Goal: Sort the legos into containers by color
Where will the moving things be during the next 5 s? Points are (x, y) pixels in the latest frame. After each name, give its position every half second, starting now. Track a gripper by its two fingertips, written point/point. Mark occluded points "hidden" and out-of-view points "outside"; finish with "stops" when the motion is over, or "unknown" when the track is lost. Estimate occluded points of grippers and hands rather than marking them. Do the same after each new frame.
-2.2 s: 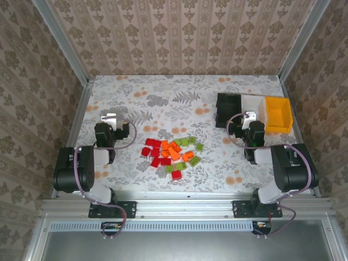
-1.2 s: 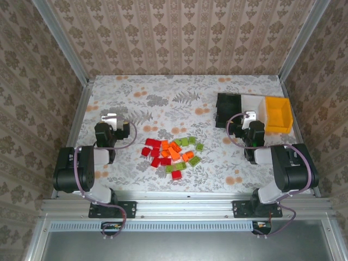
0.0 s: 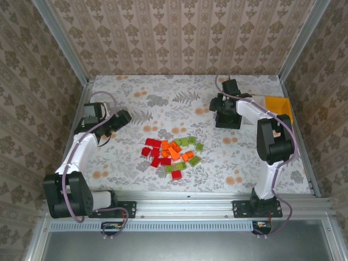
black bin: (228, 110) (212, 112) (188, 113) (183, 112) (176, 111) (157, 111) (154, 113) stops
white bin: (253, 112) (237, 112) (212, 113) (208, 112) (200, 110) (180, 107) (178, 111) stops
yellow-orange bin: (278, 114) (261, 114) (236, 115) (232, 114) (224, 110) (204, 102) (202, 109) stops
robot's left gripper: (116, 126)/(129, 118) (131, 123)/(144, 116) (154, 116)/(166, 112) (172, 116)/(180, 115) (167, 115)/(169, 114) (145, 117)/(147, 117) (143, 118)/(145, 118) (140, 115)/(149, 115) (123, 125)/(141, 121) (116, 147)/(131, 137) (131, 153)/(142, 141)
robot's right gripper: (213, 107)/(226, 111) (174, 113)/(187, 112) (199, 103)/(211, 103) (226, 113)/(238, 117) (222, 118)/(233, 121) (198, 133)/(211, 133) (193, 145)/(205, 146) (194, 147)/(205, 148) (198, 145)/(203, 146) (200, 136)/(205, 136) (200, 107)/(205, 107)

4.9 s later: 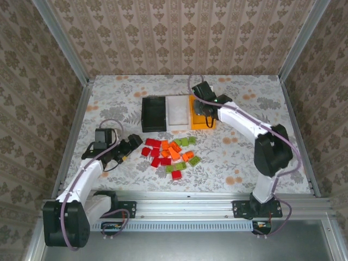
long green lego: (195, 161) (195, 161) (195, 161) hidden hidden hidden hidden hidden (199, 108) stops
small green lego: (192, 140) (192, 140) hidden hidden hidden hidden (192, 140) (192, 140) (192, 140) (191, 141) (189, 148)
robot's left gripper: (129, 153)/(141, 142) (134, 153)/(144, 142) (138, 153)/(148, 143) (141, 161)/(151, 152) (140, 164)/(150, 154) (140, 159)/(151, 149) (144, 150)/(154, 139) (145, 141)/(156, 130) (144, 145)/(155, 133) (140, 146)/(150, 134) (139, 149)/(149, 138)
robot's right gripper: (200, 107)/(205, 107) (197, 109)/(205, 108) (192, 136)/(204, 132) (188, 165)/(201, 157) (192, 163)/(202, 157) (199, 158)/(207, 155) (199, 111)/(207, 110) (195, 109)/(205, 107) (182, 135)/(193, 132) (185, 138)/(195, 138) (186, 141)/(197, 141)

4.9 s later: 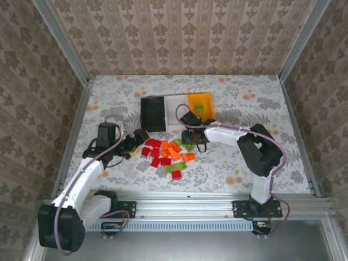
small green lego: (189, 147) (190, 149) hidden hidden hidden (203, 111) hidden (204, 112) stops
robot's left gripper: (139, 148)/(149, 137) (139, 152)/(149, 140) (139, 152)/(149, 141) (139, 152)/(149, 141) (140, 151)/(151, 140) (143, 147)/(154, 136) (143, 149)/(154, 138) (142, 152)/(153, 141) stops
robot's right gripper: (186, 140)/(196, 139) (184, 148)/(195, 147) (188, 147)/(195, 146) (189, 141)/(196, 139) (194, 107)/(201, 107) (195, 106)/(206, 106) (183, 128)/(193, 126) (172, 139)/(180, 137) (174, 140)/(179, 138) stops

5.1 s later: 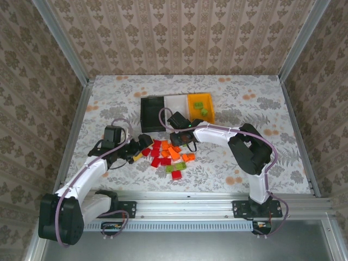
robot's left gripper: (142, 154)/(153, 143) (142, 154)/(153, 143) (141, 155)/(152, 144) (140, 157)/(152, 147) (139, 151)/(150, 144) (137, 153)/(149, 151) (137, 155)/(147, 154) (137, 155)/(146, 154) (137, 146)/(149, 146) (140, 149)/(149, 149) (139, 152)/(148, 151)
robot's right gripper: (175, 141)/(181, 139) (177, 139)/(181, 137) (182, 123)/(187, 122) (200, 104)/(207, 103) (198, 109)/(208, 109) (197, 116)/(206, 115) (197, 118)/(206, 117) (196, 117)/(206, 117) (196, 118)/(206, 118) (195, 119)/(205, 118) (193, 120)/(203, 119)

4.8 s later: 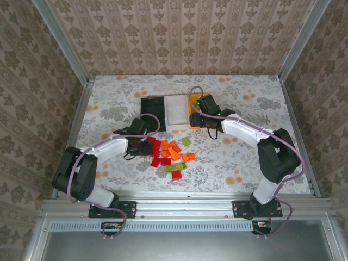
small green lego: (186, 141) (186, 141) (186, 141) (186, 141) hidden hidden hidden (201, 116) stops
robot's left gripper: (140, 151)/(149, 151) (140, 152)/(146, 151) (148, 113)/(153, 113) (147, 114)/(157, 114) (134, 122)/(152, 120) (120, 157)/(136, 151) (125, 141)/(140, 133) (137, 145)/(148, 137) (137, 146)/(148, 137) (139, 160)/(150, 151) (139, 160)/(152, 151)
robot's right gripper: (193, 120)/(203, 119) (193, 120)/(203, 119) (194, 121)/(203, 121) (190, 129)/(200, 127) (182, 141)/(193, 138) (186, 141)/(192, 139) (187, 116)/(193, 115) (194, 102)/(200, 101) (189, 110)/(199, 108) (182, 162)/(191, 158) (172, 175)/(184, 171)

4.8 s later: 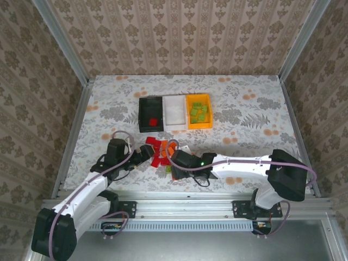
red lego: (176, 175) hidden hidden hidden hidden hidden hidden (155, 115) stops
robot's left gripper: (141, 159)/(153, 151) (138, 160)/(151, 152) (136, 160)/(148, 151) (132, 157)/(143, 147) (130, 154)/(138, 141) (128, 153)/(136, 140) (131, 154)/(140, 142) (138, 162)/(148, 152) stops
robot's right gripper: (176, 170)/(187, 166) (171, 177)/(182, 173) (172, 174)/(180, 172) (169, 165)/(176, 161) (150, 119)/(157, 116) (143, 118)/(151, 113) (156, 128)/(164, 123) (173, 152)/(180, 149) (169, 153)/(176, 150) stops

